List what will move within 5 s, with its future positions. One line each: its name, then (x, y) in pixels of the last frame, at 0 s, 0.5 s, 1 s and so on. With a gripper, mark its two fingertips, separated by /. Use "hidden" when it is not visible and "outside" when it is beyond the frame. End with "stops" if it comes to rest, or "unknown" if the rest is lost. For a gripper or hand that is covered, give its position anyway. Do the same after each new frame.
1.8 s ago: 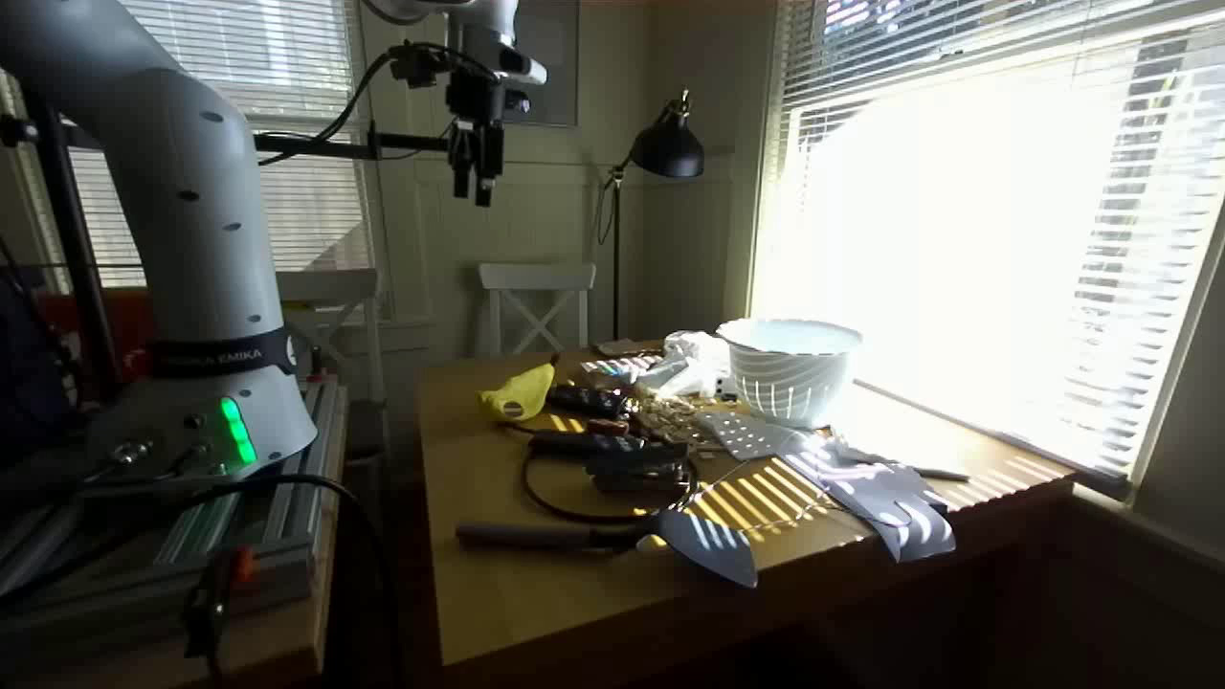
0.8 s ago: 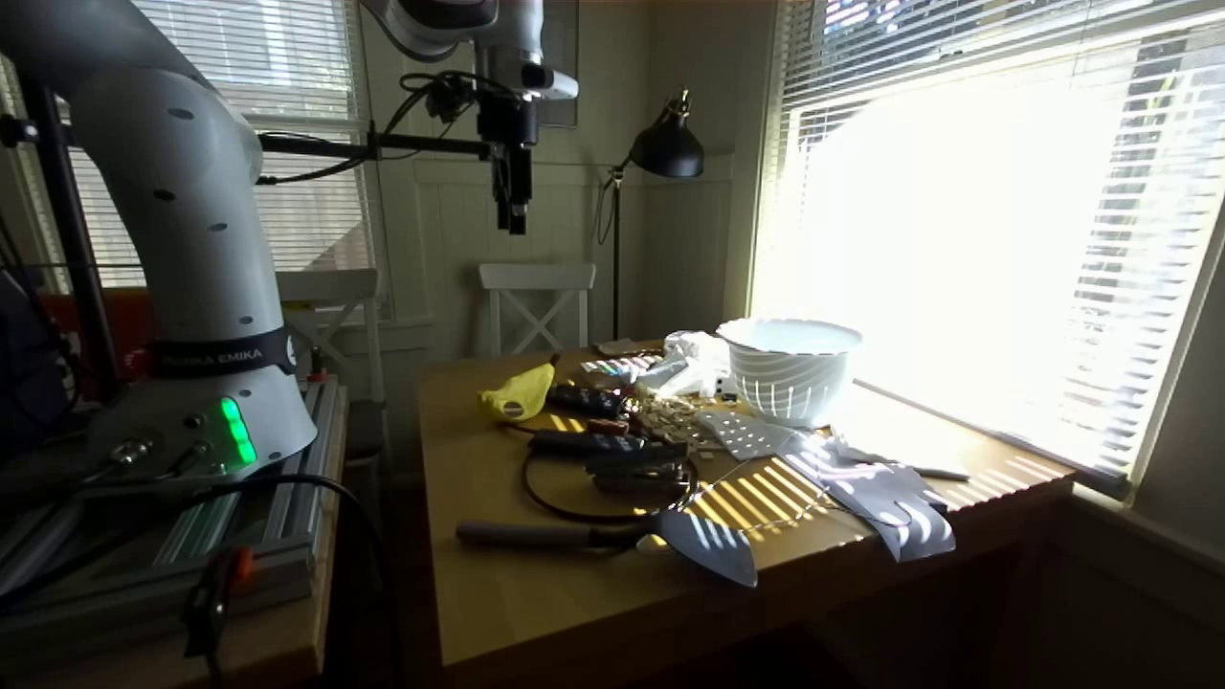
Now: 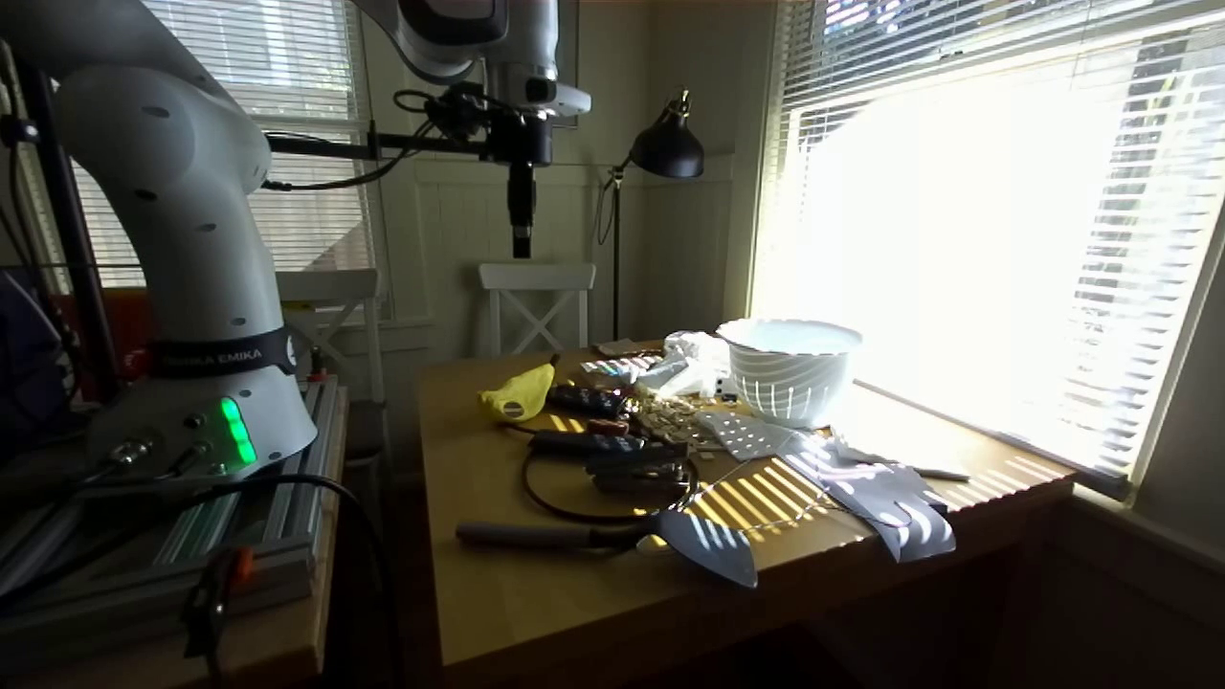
black spatula with grey handle: (622, 540) (622, 540) (622, 540) (622, 540) (622, 540) (622, 540) (622, 540) (622, 540) (624, 540) (615, 554) (603, 503)
gripper: (525, 258)/(526, 255) (538, 330)/(551, 313) (523, 414)/(546, 386) (534, 419)/(554, 390) (548, 484)/(574, 448) (577, 529)/(604, 490) (598, 538)/(613, 494) (600, 557)/(607, 519) (606, 554)/(608, 542) (604, 575)/(604, 565) (614, 515)/(610, 508)

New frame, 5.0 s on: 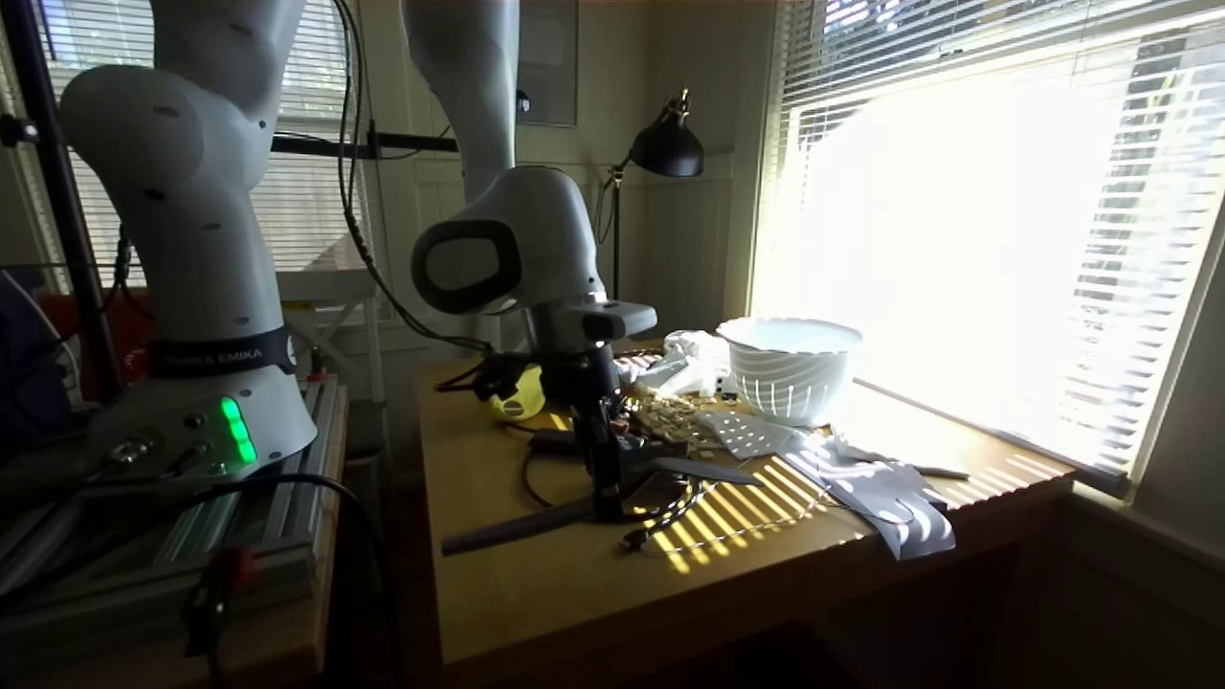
black spatula with grey handle: (603, 503) (616, 463) (630, 430) (646, 432) (661, 434) (682, 491) (697, 530) stops
gripper: (614, 515)/(610, 508) (645, 463)/(645, 461) (639, 435)/(640, 434) (647, 445)/(651, 444) (658, 439)/(663, 438) (665, 418)/(674, 419) (647, 430)/(665, 431) (644, 490)/(676, 478) (678, 474)/(707, 458) (694, 469)/(725, 454) (706, 494)/(728, 481)

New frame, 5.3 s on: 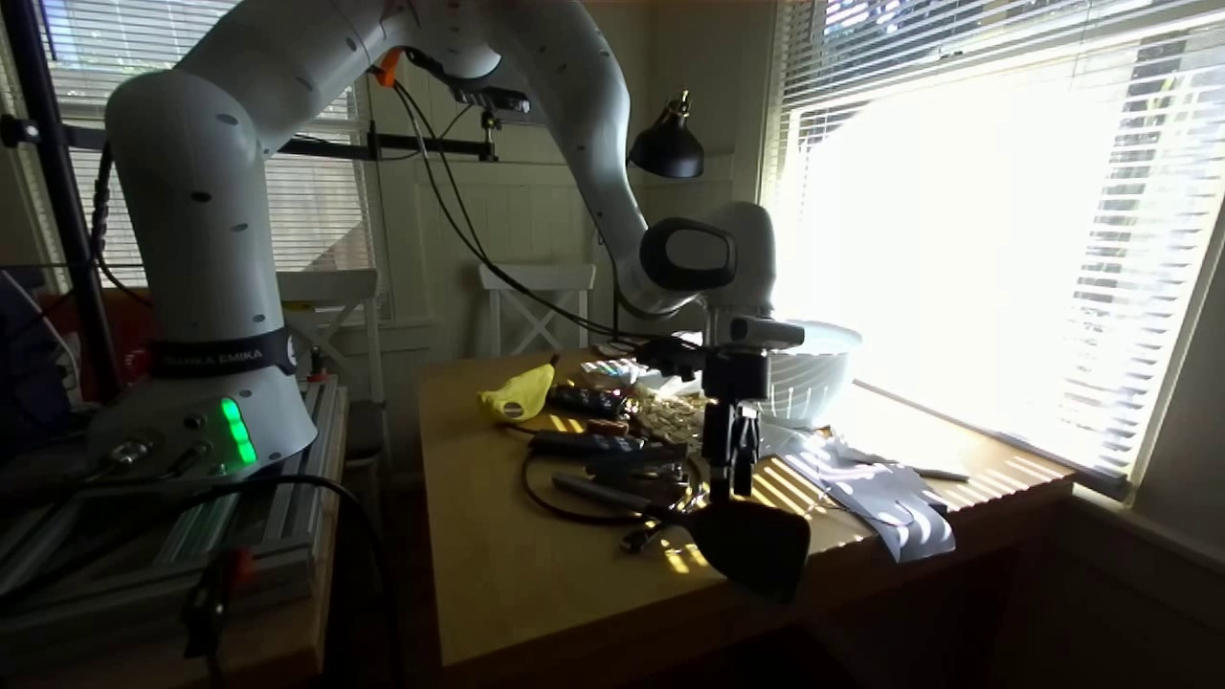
black spatula with grey handle: (697, 530) (698, 532) (699, 535) (710, 533) (709, 496) (691, 475) (667, 463) (669, 471) (677, 480) (685, 489) (685, 490)
gripper: (721, 499)/(742, 493) (735, 508)/(749, 509) (737, 520)/(741, 520) (744, 521)/(745, 520) (735, 486)/(736, 484) (721, 425)/(721, 424) (711, 446)/(710, 444) (719, 486)/(713, 473) (760, 505)/(757, 454) (694, 468)/(715, 425) (674, 477)/(696, 438)

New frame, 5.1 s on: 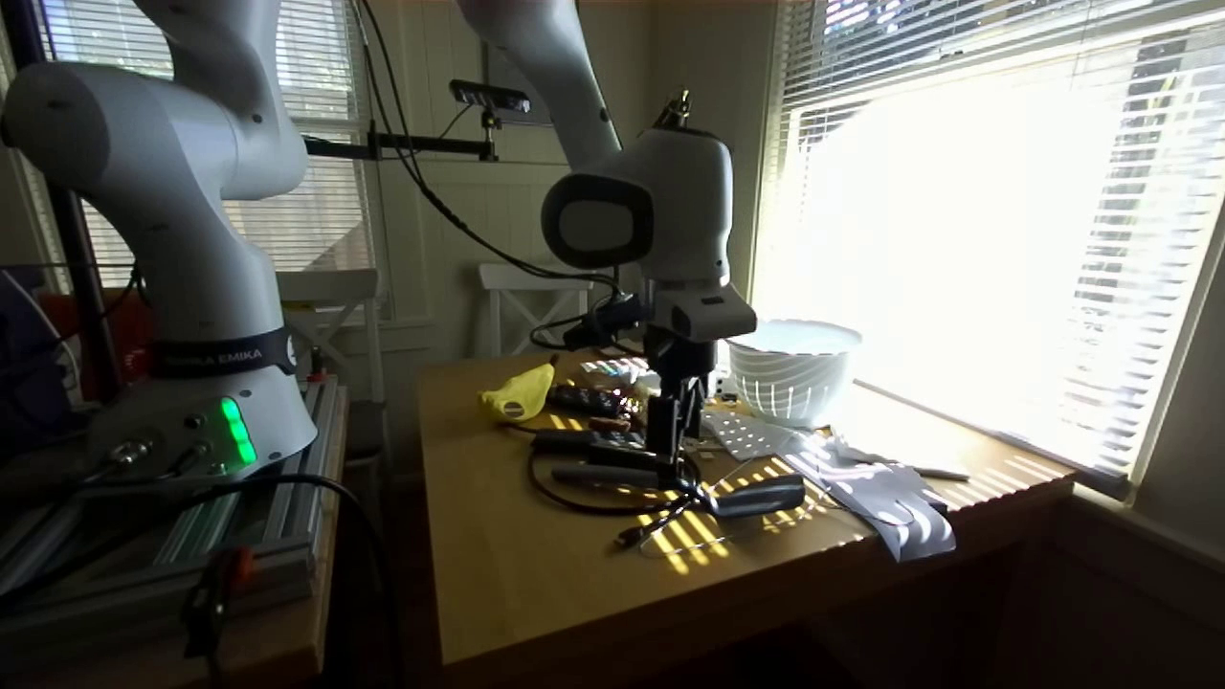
black spatula with grey handle: (685, 490) (685, 490) (685, 490) (685, 490) (687, 491) (693, 487) (692, 450) (679, 435) (666, 463) (667, 473) (668, 473)
gripper: (669, 477)/(690, 439) (637, 478)/(652, 446) (636, 492)/(655, 460) (647, 491)/(662, 463) (650, 504)/(662, 484) (661, 499)/(665, 491) (671, 471)/(671, 463) (664, 458)/(657, 452) (663, 471)/(651, 464) (658, 485)/(622, 466) (657, 486)/(609, 462)

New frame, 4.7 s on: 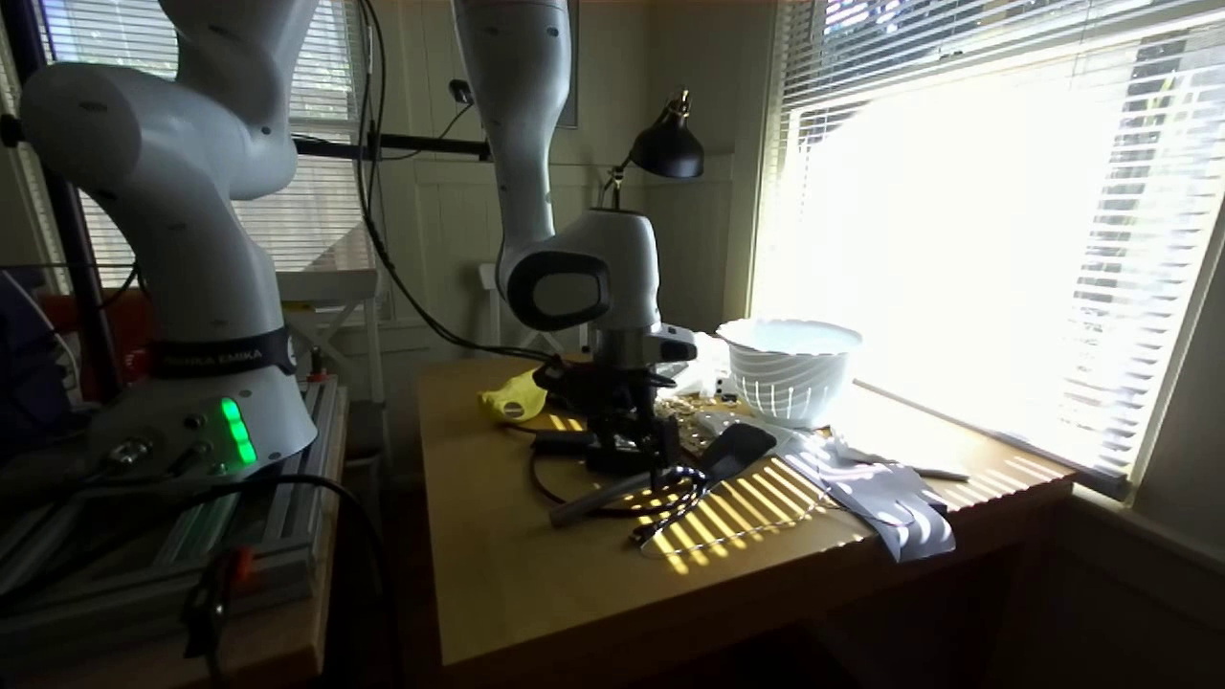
gripper: (656, 487)/(612, 465) (657, 490)/(610, 464) (651, 491)/(612, 461) (664, 492)/(623, 465) (663, 494)/(633, 474) (663, 492)/(655, 486) (662, 492)/(661, 492) (664, 493)/(650, 484) (666, 493)/(629, 470) (662, 500)/(618, 473) (656, 504)/(625, 485)

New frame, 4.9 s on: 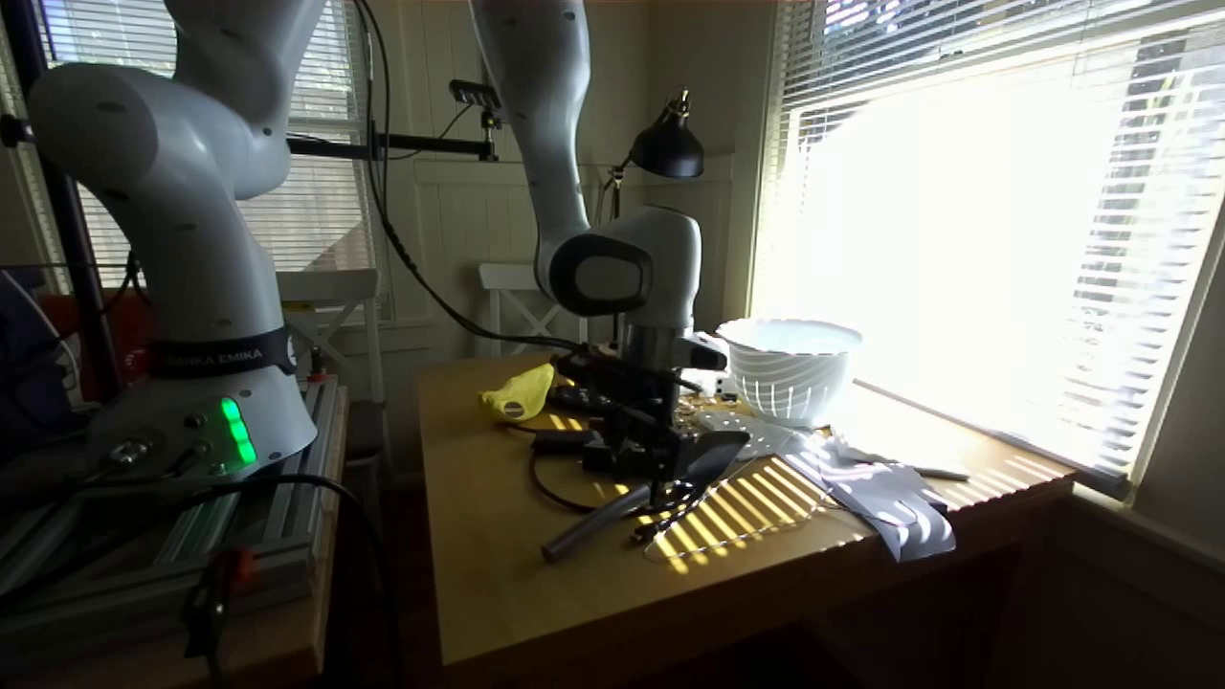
black spatula with grey handle: (655, 492) (658, 492) (660, 487) (642, 463) (653, 461) (690, 431) (731, 397) (772, 362) (775, 365) (766, 391) (758, 413)
gripper: (657, 503)/(623, 482) (655, 507)/(644, 500) (660, 504)/(649, 498) (644, 477)/(629, 471) (662, 478)/(644, 474) (668, 482)/(648, 478) (725, 454)/(704, 452) (791, 373)/(770, 371) (790, 380)/(770, 378) (769, 392)/(752, 389) (774, 430)/(756, 427)

